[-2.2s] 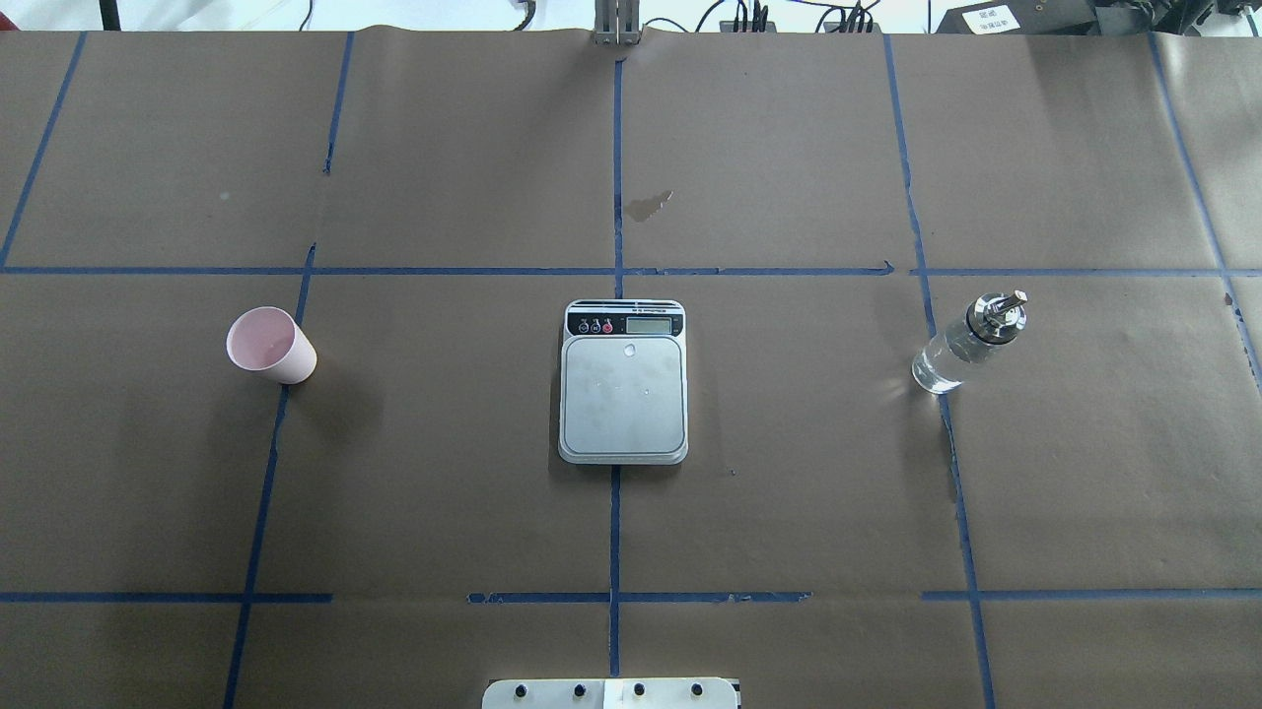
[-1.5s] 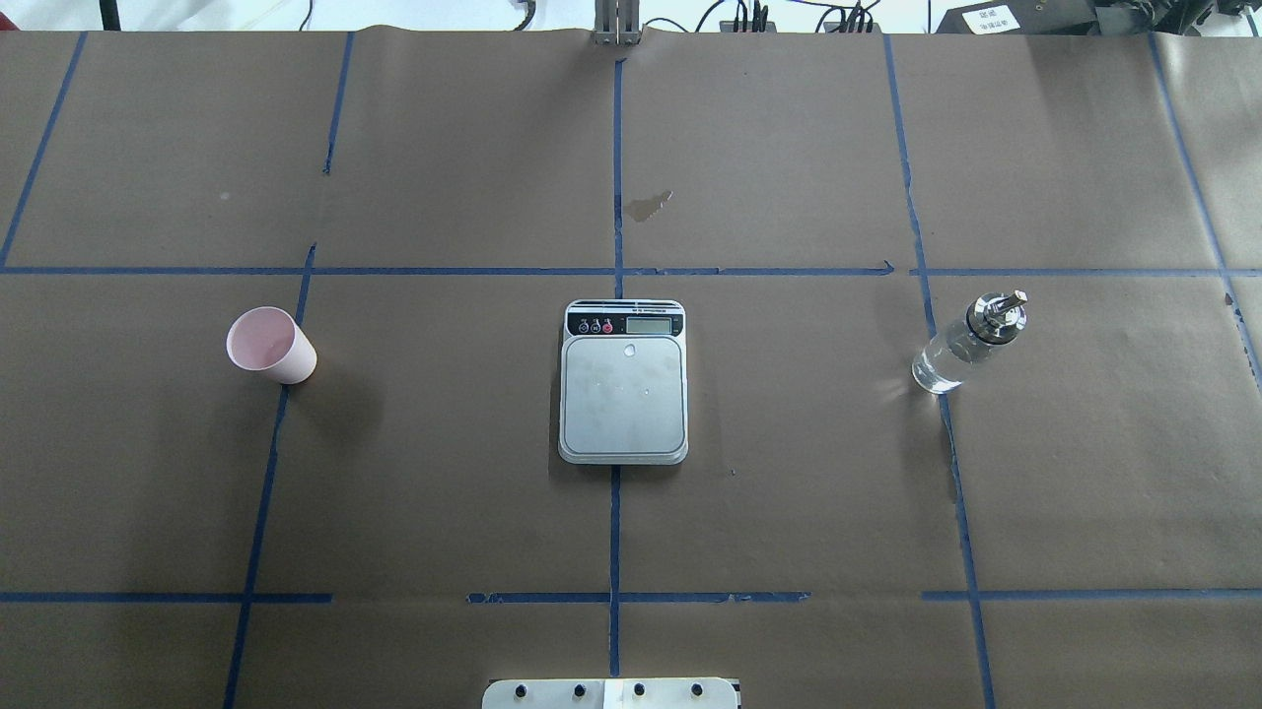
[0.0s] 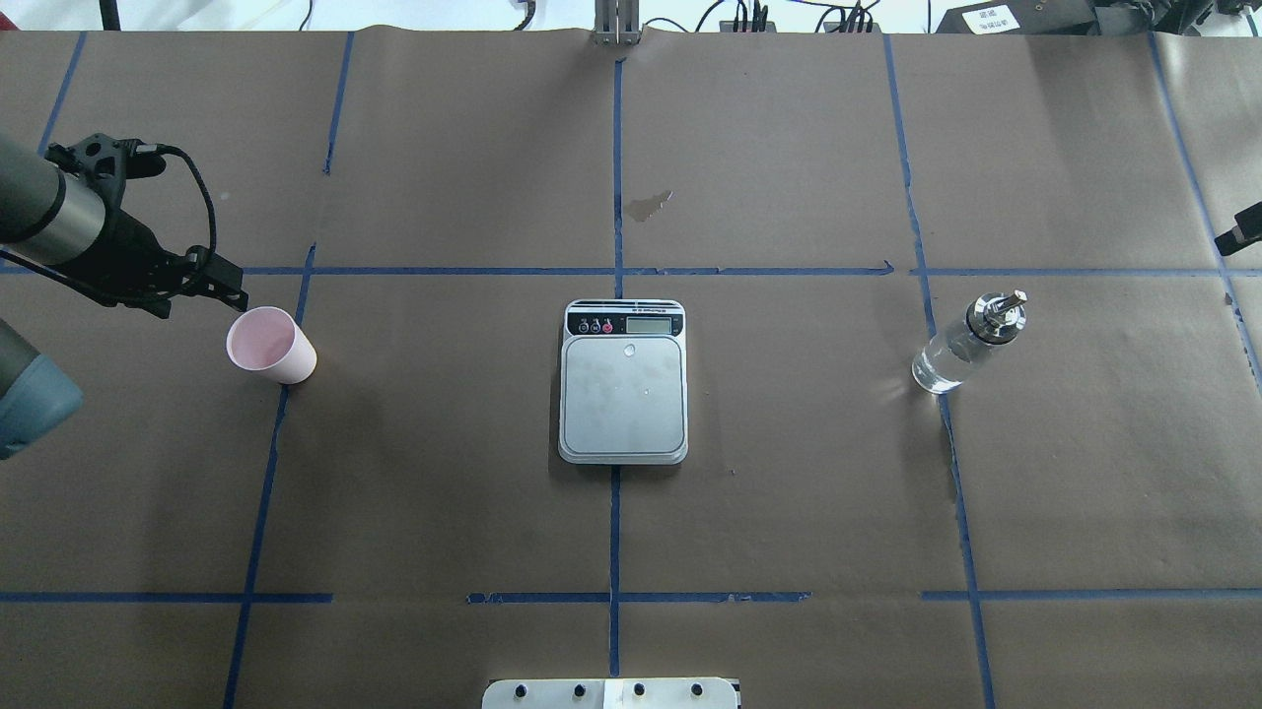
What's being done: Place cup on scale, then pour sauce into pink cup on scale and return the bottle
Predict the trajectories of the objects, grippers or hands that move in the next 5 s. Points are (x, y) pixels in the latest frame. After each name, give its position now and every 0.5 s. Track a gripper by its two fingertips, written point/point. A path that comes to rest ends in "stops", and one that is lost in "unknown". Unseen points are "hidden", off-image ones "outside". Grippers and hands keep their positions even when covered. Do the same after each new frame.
pink cup: (272, 345) (272, 345) (272, 345) (272, 345) (381, 323) (526, 302) (607, 345) (621, 368) stops
robot's left gripper: (168, 310)/(240, 305) (195, 324)/(260, 320) (199, 330)/(265, 326) (222, 338)/(259, 337) (285, 318)/(287, 318) (492, 309)/(495, 308) (571, 353)/(573, 353) (585, 375)/(592, 373) (567, 340)/(630, 319) (392, 164)/(456, 143) (138, 92)/(204, 92)
robot's right gripper: (1220, 250)/outside (1219, 250)/outside (1218, 249)/outside (1217, 249)/outside (1204, 242)/outside (1129, 239)/(1186, 239) (1095, 257)/(1146, 264) (1088, 293)/(1140, 303) (1069, 352)/(1123, 363) (994, 386)/(1055, 388) (916, 377)/(983, 376)

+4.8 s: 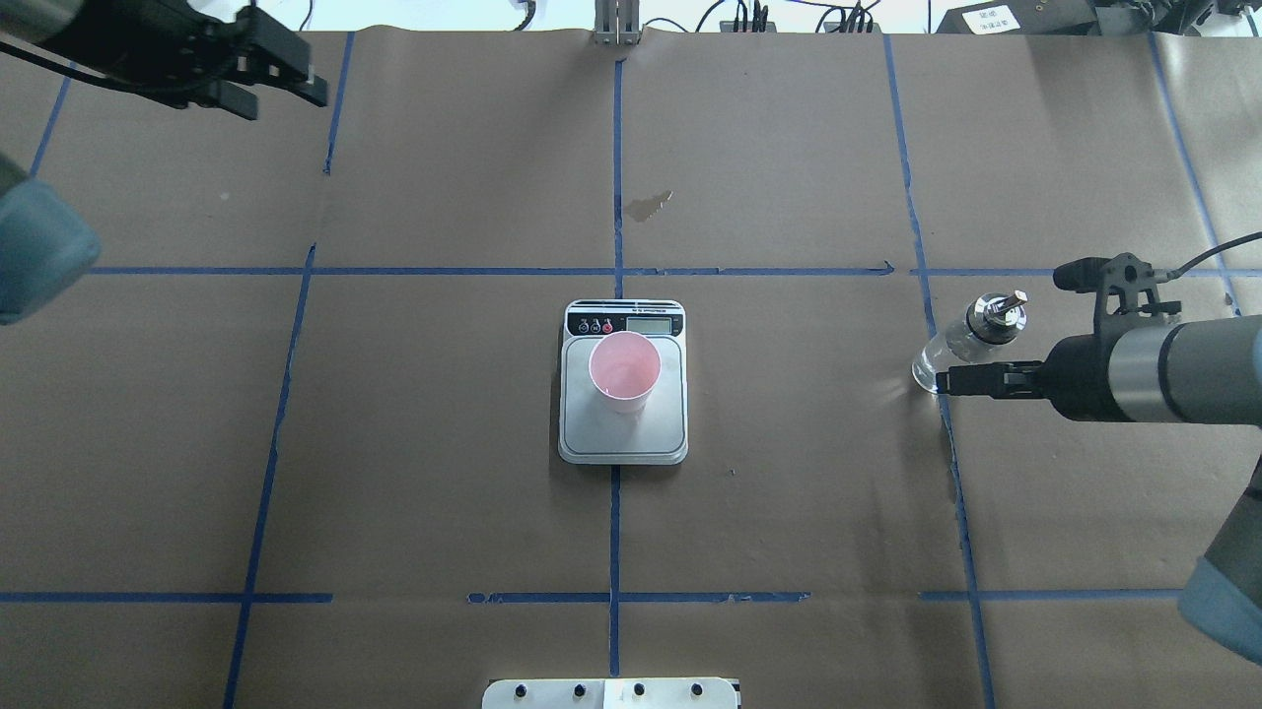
robot's left gripper: (252, 108)/(316, 97) (84, 89)/(150, 96) (70, 89)/(137, 99) (63, 86)/(131, 97) (59, 83)/(128, 93) (55, 82)/(125, 92) (52, 81)/(124, 91) stops
robot's right gripper: (938, 383)/(1002, 384) (923, 365)/(994, 364) (931, 385)/(1004, 379) (944, 376)/(1019, 373) (940, 375)/(1012, 373) (937, 371)/(1010, 369) (923, 369)/(997, 364) (935, 358)/(1009, 353) (927, 340)/(1001, 337) (925, 329)/(998, 328) (927, 320)/(978, 318)

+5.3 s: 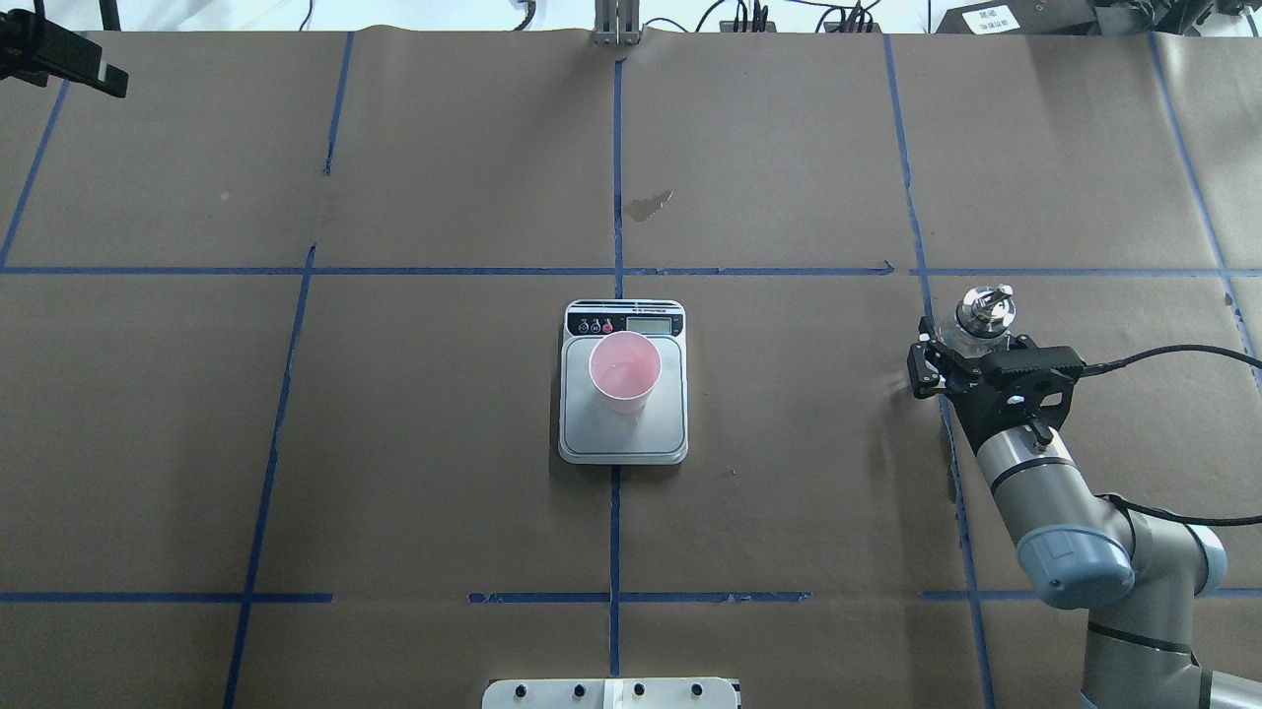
clear glass bottle with metal spout: (962, 339) (917, 326) (883, 310) (866, 300) (856, 294) (849, 290) (843, 291) (816, 295) (802, 297) (798, 297) (790, 297)
robot's right gripper: (923, 319)/(975, 315) (875, 309)/(928, 297) (839, 298)/(891, 285) (817, 285)/(869, 274) (815, 283)/(868, 271) (805, 279)/(858, 267) (798, 278)/(852, 264) (789, 288)/(841, 264) (775, 291)/(820, 261) (785, 292)/(819, 257) (774, 291)/(801, 254)

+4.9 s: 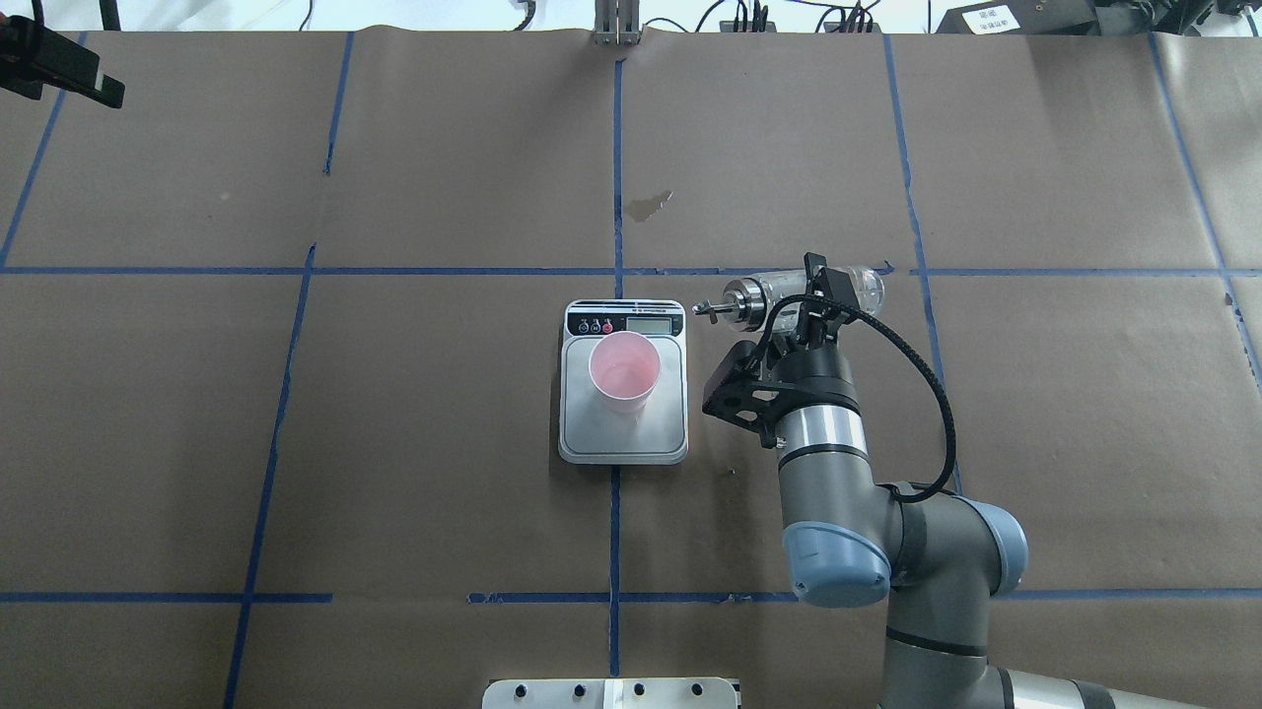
clear glass bottle with metal spout: (797, 297) (766, 297) (748, 297) (749, 295) (753, 293) (756, 291) (758, 290) (761, 293) (766, 301) (771, 309) (762, 317)
robot's right gripper: (781, 292)/(809, 255) (750, 290)/(773, 252) (736, 291)/(753, 254) (739, 290)/(750, 253) (749, 286)/(748, 249) (756, 285)/(751, 249) (757, 284)/(753, 248) (756, 284)/(753, 248) (752, 292)/(762, 254) (756, 303)/(780, 265) (740, 311)/(785, 277)

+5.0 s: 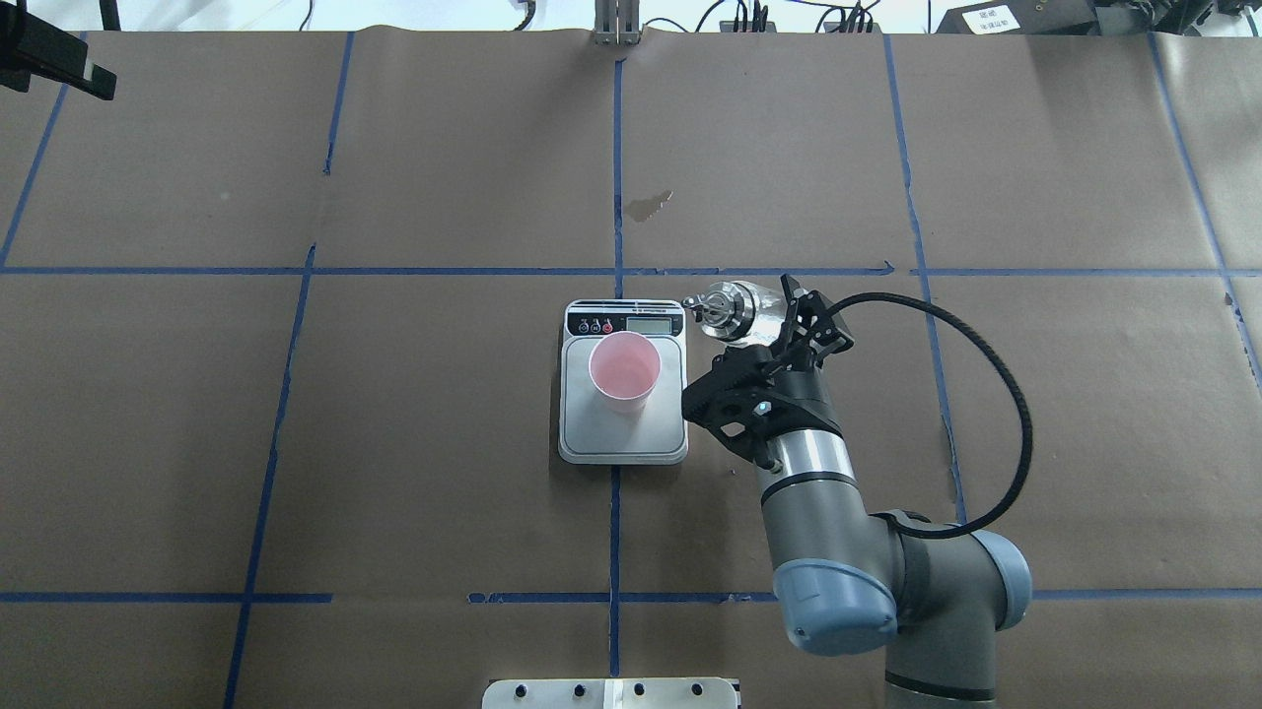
clear glass bottle with metal spout: (761, 317) (835, 338) (909, 339) (947, 357) (950, 360) (950, 358) (947, 361) (944, 365) (940, 369) stops
robot's left gripper: (29, 79)/(108, 88) (23, 74)/(103, 82) (16, 69)/(97, 77) (14, 67)/(95, 75) stops
robot's right gripper: (741, 312)/(788, 279) (792, 316)/(850, 299) (859, 314)/(914, 308) (904, 333)/(957, 329) (910, 335)/(963, 331) (908, 335)/(961, 330) (906, 341)/(959, 337) (905, 347)/(957, 342) (897, 353)/(971, 346) (903, 358)/(977, 350) (901, 381)/(975, 372)

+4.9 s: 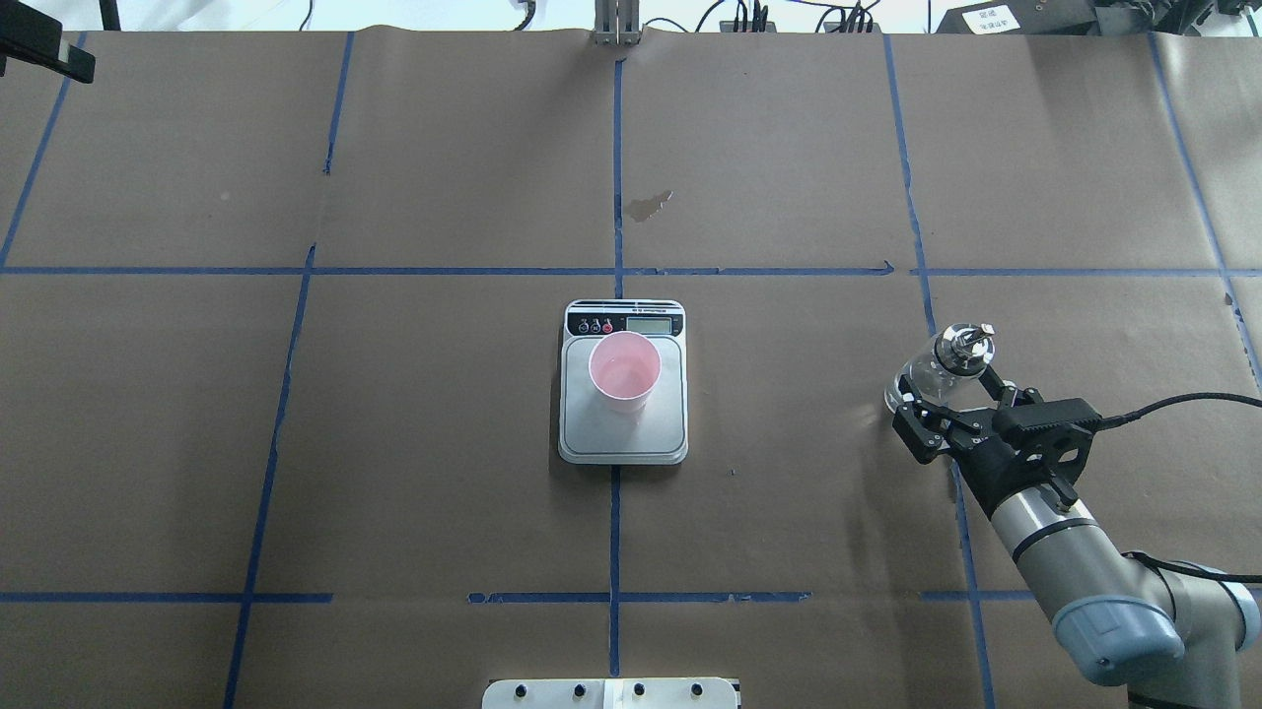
robot's left gripper: (6, 63)/(88, 71) (5, 64)/(87, 71) (5, 67)/(87, 74) (4, 70)/(87, 77) (4, 72)/(87, 78) (5, 76)/(88, 81) (8, 91)/(90, 94) (10, 113)/(90, 114) outside/(34, 181) outside outside
robot's right gripper: (903, 377)/(977, 368) (898, 409)/(971, 397) (913, 449)/(986, 433) (964, 461)/(1037, 442) (999, 432)/(1071, 418) (1039, 372)/(1110, 367) (1103, 308)/(1171, 304) (1216, 267)/outside outside outside outside

